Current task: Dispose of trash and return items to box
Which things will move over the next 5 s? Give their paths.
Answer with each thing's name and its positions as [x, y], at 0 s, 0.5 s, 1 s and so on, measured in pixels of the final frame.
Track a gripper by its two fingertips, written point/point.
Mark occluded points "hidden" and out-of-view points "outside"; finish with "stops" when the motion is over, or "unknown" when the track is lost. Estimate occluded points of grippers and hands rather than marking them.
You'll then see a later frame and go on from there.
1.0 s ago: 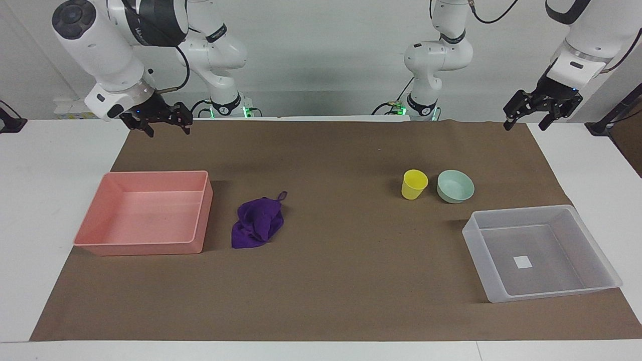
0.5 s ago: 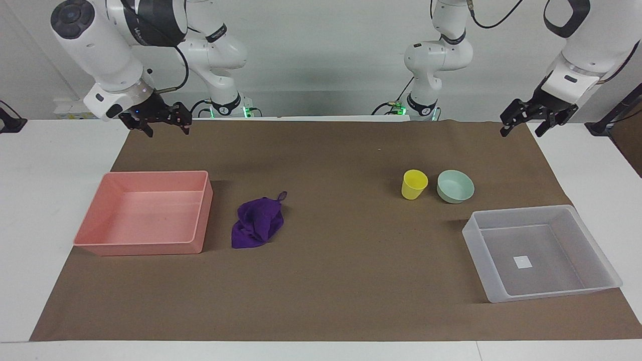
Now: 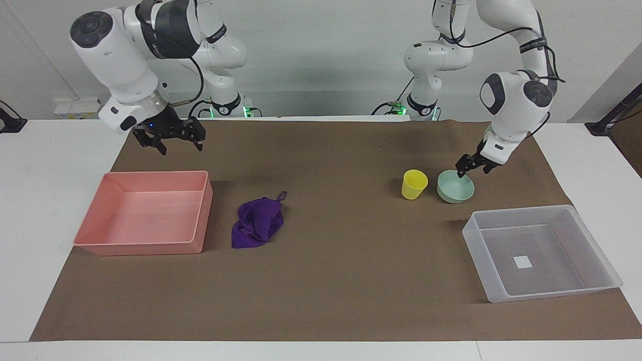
purple cloth: [258, 222] [258, 222] [258, 224] [256, 223] [238, 206] [206, 179] [163, 172] [150, 195] [159, 209] [171, 211] [172, 211]
pale green bowl: [455, 187] [449, 186] [465, 181] [514, 209] [519, 246] [515, 258] stops
yellow cup: [414, 185] [414, 185] [414, 185] [414, 185] [414, 185] [414, 185] [414, 185] [414, 185] [414, 185] [416, 187] [465, 184]
robot's left gripper: [460, 177]/[483, 172] [454, 187]/[459, 186] [479, 179]/[481, 179] [535, 195]/[537, 195] [530, 253]/[532, 253] [522, 256]/[532, 254] [504, 194]/[533, 190] [421, 186]/[446, 182] [419, 184]/[437, 180] [426, 187]/[427, 186] [478, 179]/[480, 179]
robot's right gripper: [167, 153]/[201, 149] [229, 202]/[259, 196] [254, 225]/[277, 219] [259, 217]/[261, 217] [230, 189]/[232, 189] [198, 155]/[201, 155] [149, 153]/[152, 153] [141, 179]/[143, 179] [154, 200]/[157, 200] [146, 193]/[171, 192] [165, 170]/[198, 165]

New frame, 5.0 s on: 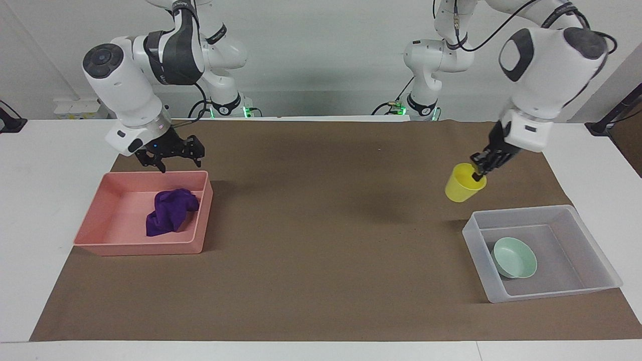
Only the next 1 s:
yellow cup: [464, 183] [515, 235] [517, 249]
robot's left gripper: [476, 178]/[477, 178] [545, 236]/[546, 235] [521, 244]/[522, 243]
robot's right gripper: [165, 171]/[198, 166] [163, 138]/[198, 133] [157, 128]/[192, 123]

